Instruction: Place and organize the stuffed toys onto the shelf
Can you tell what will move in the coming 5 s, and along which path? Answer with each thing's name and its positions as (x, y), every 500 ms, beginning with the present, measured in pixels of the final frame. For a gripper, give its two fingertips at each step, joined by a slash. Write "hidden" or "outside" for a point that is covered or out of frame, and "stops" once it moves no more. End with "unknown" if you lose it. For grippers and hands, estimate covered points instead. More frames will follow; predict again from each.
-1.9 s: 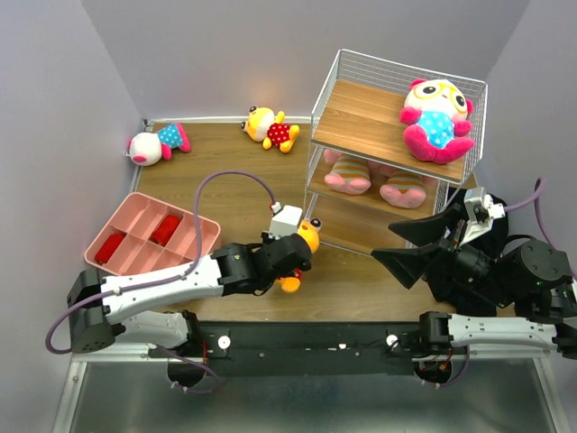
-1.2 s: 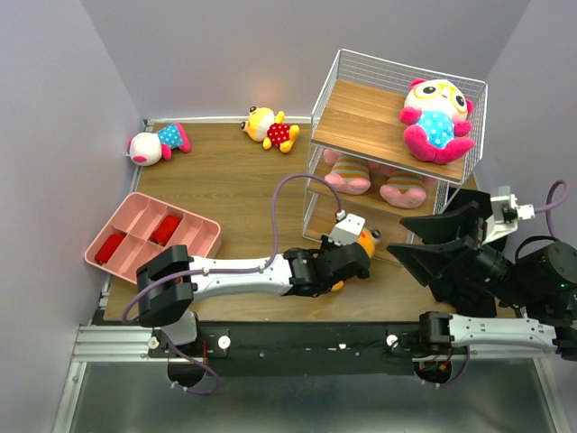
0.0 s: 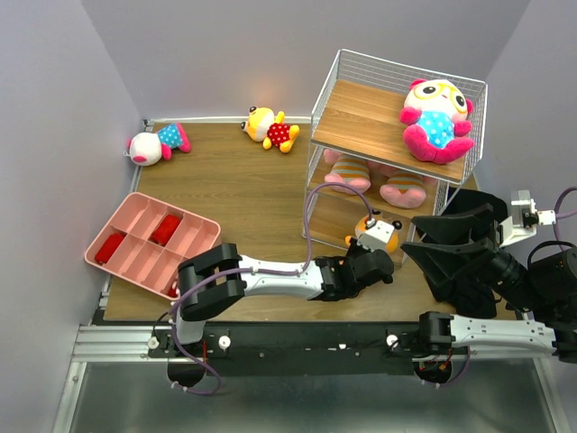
orange plush frog in red dotted dress: (371, 246) (366, 251) (366, 250) (365, 250) (368, 247) (375, 240) (378, 236) (381, 230) stops
robot's left gripper: (366, 252)/(366, 252) (356, 245)/(373, 253) (338, 268)/(354, 273) (335, 286)/(341, 288) (349, 276)/(355, 278) (356, 263)/(363, 265) (357, 256)/(363, 258) (363, 251)/(369, 253) (364, 250)/(371, 252) (370, 248)/(376, 250) (356, 252)/(363, 255)

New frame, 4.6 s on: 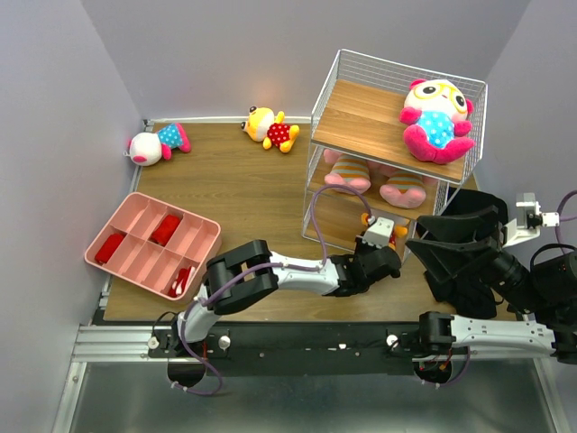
yellow plush frog in red dotted dress: (270, 129) (270, 129) (270, 129) (270, 129) (270, 129) (270, 129) (268, 135) (243, 186) (270, 236) (288, 260) (283, 262)
robot's left gripper: (371, 248)/(377, 250) (350, 254)/(358, 256) (265, 229)/(280, 223) (246, 165)/(258, 153) (269, 154)/(282, 145) (278, 147)/(286, 142) (273, 155)/(273, 155) (245, 193)/(245, 193) (285, 255)/(285, 255) (265, 269)/(288, 277) (256, 281)/(272, 269)
robot's right gripper: (408, 239)/(418, 216) (405, 239)/(415, 216) (404, 238)/(415, 215) (399, 240)/(410, 216) (395, 245)/(408, 220) (397, 243)/(412, 219) (401, 241)/(415, 218) (402, 243)/(415, 221) (408, 241)/(419, 218) (404, 241)/(416, 218) (403, 242)/(415, 220)

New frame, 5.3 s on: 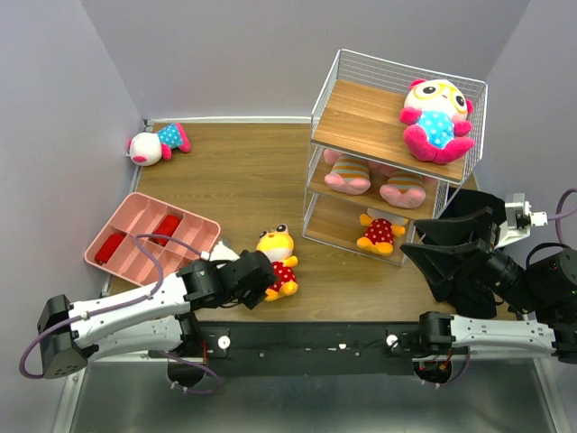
yellow plush frog in red dotted dress: (279, 262) (279, 262) (283, 263) (294, 265) (313, 247) (325, 245) (331, 246) (337, 243) (340, 223) stops
robot's left gripper: (266, 293)/(278, 279) (270, 300)/(283, 282) (289, 287)/(291, 285) (306, 297)/(306, 297) (318, 272)/(318, 272) (336, 270)/(336, 270) (340, 277)/(340, 277) (331, 264)/(331, 264) (338, 245)/(338, 245) (338, 242)/(338, 242) (337, 238)/(337, 238)

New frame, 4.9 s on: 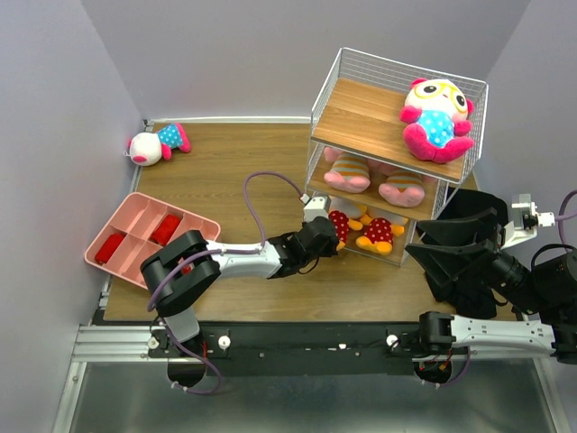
robot's left gripper: (337, 239)/(337, 239) (340, 237)/(340, 237) (337, 237)/(343, 237) (337, 235)/(344, 234) (335, 233)/(347, 231) (327, 239)/(348, 237) (294, 243)/(323, 240) (232, 216)/(262, 207) (170, 165)/(185, 141) (160, 138)/(168, 113) (171, 149)/(173, 134)
robot's right gripper: (408, 244)/(419, 221) (407, 244)/(418, 221) (411, 244)/(421, 221) (414, 244)/(424, 221) (416, 244)/(425, 221) (415, 244)/(424, 222) (407, 243)/(419, 221) (396, 247)/(409, 224) (385, 256)/(398, 231) (379, 263)/(393, 236) (380, 260)/(396, 233)

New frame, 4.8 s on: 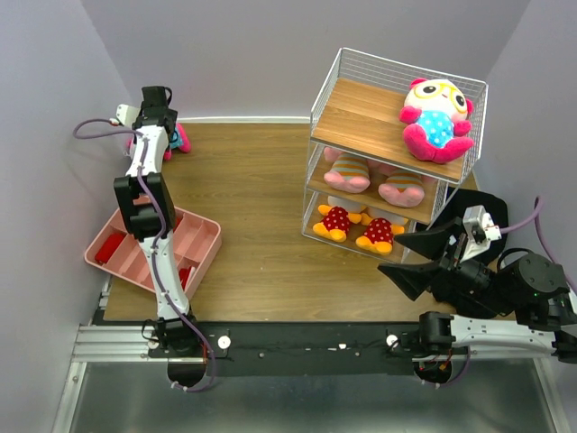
pink and white plush panda in blue dotted shirt: (158, 144) (164, 136) (172, 111) (185, 91) (194, 127) (196, 168) (199, 164) (240, 140) (315, 118) (347, 122) (357, 115)
robot's left gripper: (162, 143)/(167, 121) (176, 137)/(176, 137) (185, 109)/(185, 109) (196, 94)/(196, 94) (207, 164)/(207, 164) (207, 204)/(207, 204) (207, 203)/(207, 203) (211, 178)/(211, 188) (207, 178)/(225, 169) (212, 178)/(238, 175) (210, 182)/(236, 179)
robot's right gripper: (379, 263)/(394, 236) (378, 258)/(395, 233) (390, 261)/(400, 232) (378, 254)/(380, 215) (275, 239)/(287, 199) (245, 227)/(259, 187) (221, 231)/(230, 203) (244, 185)/(244, 185) (357, 137)/(357, 137) (349, 161)/(349, 161) (350, 148)/(350, 148)

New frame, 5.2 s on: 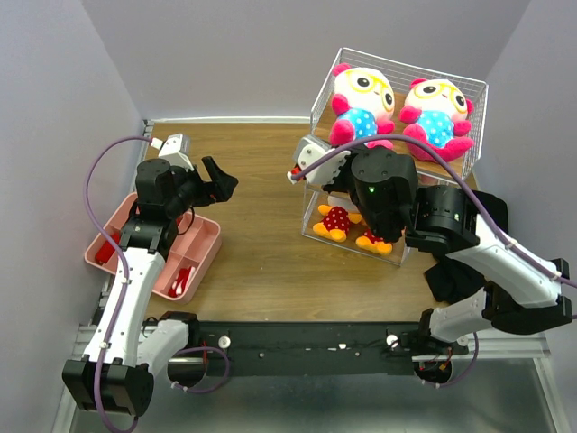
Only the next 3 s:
robot's left gripper: (210, 182)/(236, 179) (208, 183)/(235, 179) (203, 183)/(230, 178) (201, 183)/(227, 178) (217, 179)/(241, 181) (225, 193)/(245, 208) (229, 199)/(247, 216)
robot's right gripper: (356, 142)/(356, 142) (357, 134)/(362, 127) (344, 143)/(365, 110) (342, 147)/(370, 109) (369, 161)/(407, 128) (378, 247)/(396, 219) (397, 249)/(414, 226)

